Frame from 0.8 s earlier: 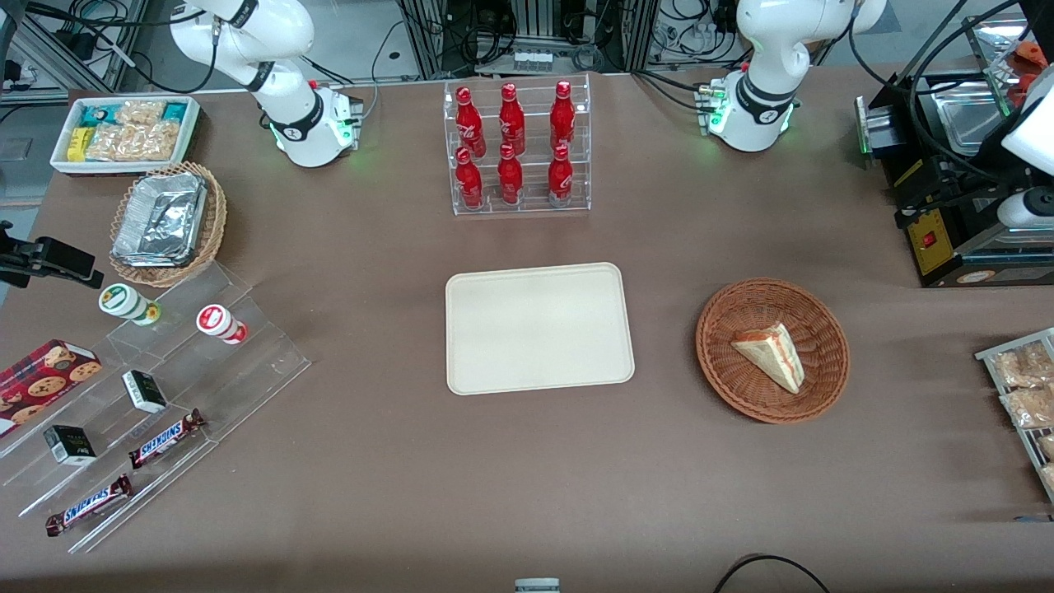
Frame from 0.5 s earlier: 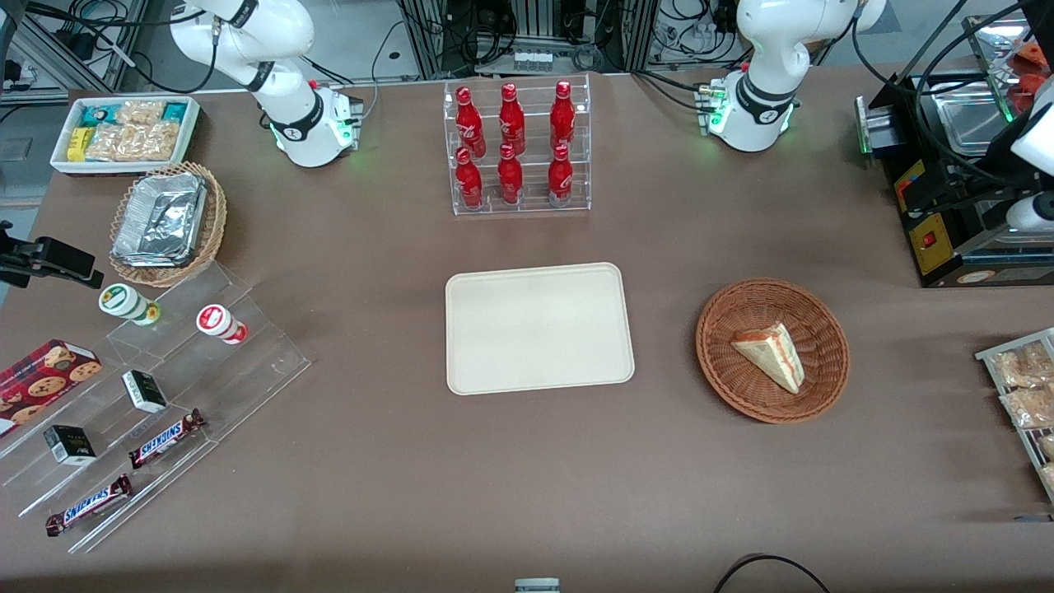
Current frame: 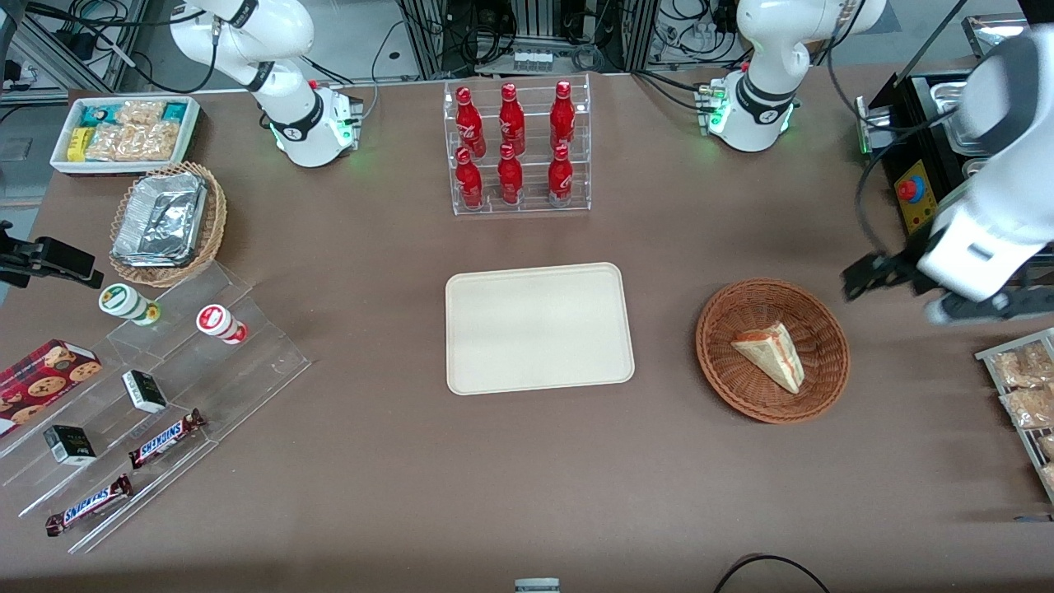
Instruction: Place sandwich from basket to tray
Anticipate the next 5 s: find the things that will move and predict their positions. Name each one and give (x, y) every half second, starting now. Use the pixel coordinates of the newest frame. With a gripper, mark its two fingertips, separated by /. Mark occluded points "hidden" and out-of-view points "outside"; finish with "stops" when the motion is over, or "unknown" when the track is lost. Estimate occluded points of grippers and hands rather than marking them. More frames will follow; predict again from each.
triangular sandwich: (772, 354) (772, 354) (772, 354) (772, 354) (786, 353) (783, 351) (687, 338) (591, 325) (544, 322) stops
gripper: (850, 294)/(912, 288) (794, 346)/(835, 321) (770, 350)/(801, 322) (754, 357)/(782, 331) (767, 354)/(779, 343) (783, 338)/(792, 332) (658, 303)/(668, 300) (570, 291)/(580, 290) (536, 302)/(545, 301) (535, 310)/(543, 310) (525, 313)/(551, 311)

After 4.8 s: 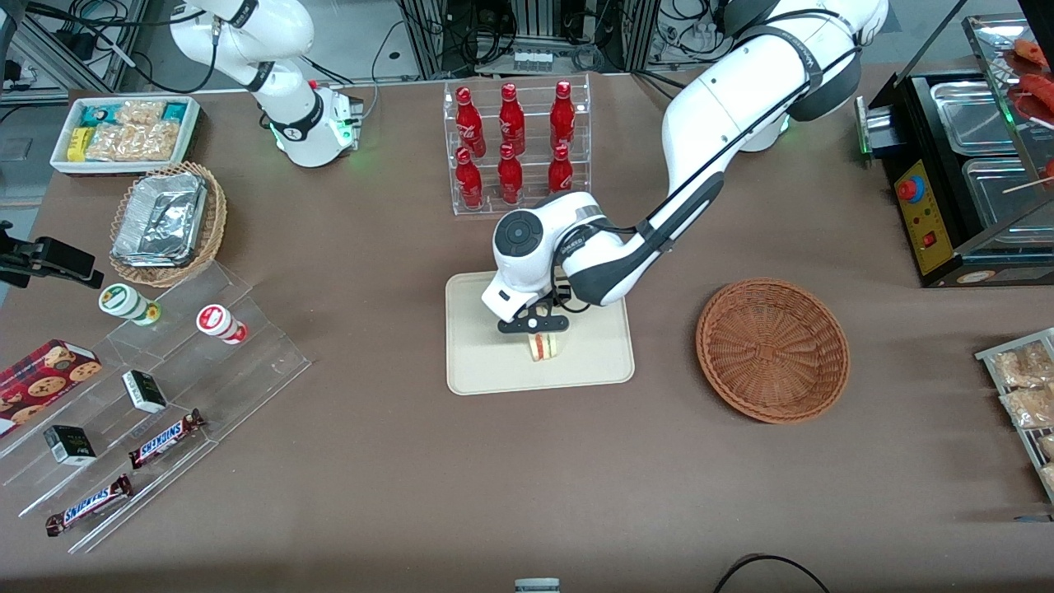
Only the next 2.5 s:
gripper: (533, 310)/(545, 310) (509, 315)/(552, 311) (562, 308)/(617, 291) (726, 290)/(791, 274) (870, 251)/(945, 244) (874, 254)/(947, 251)

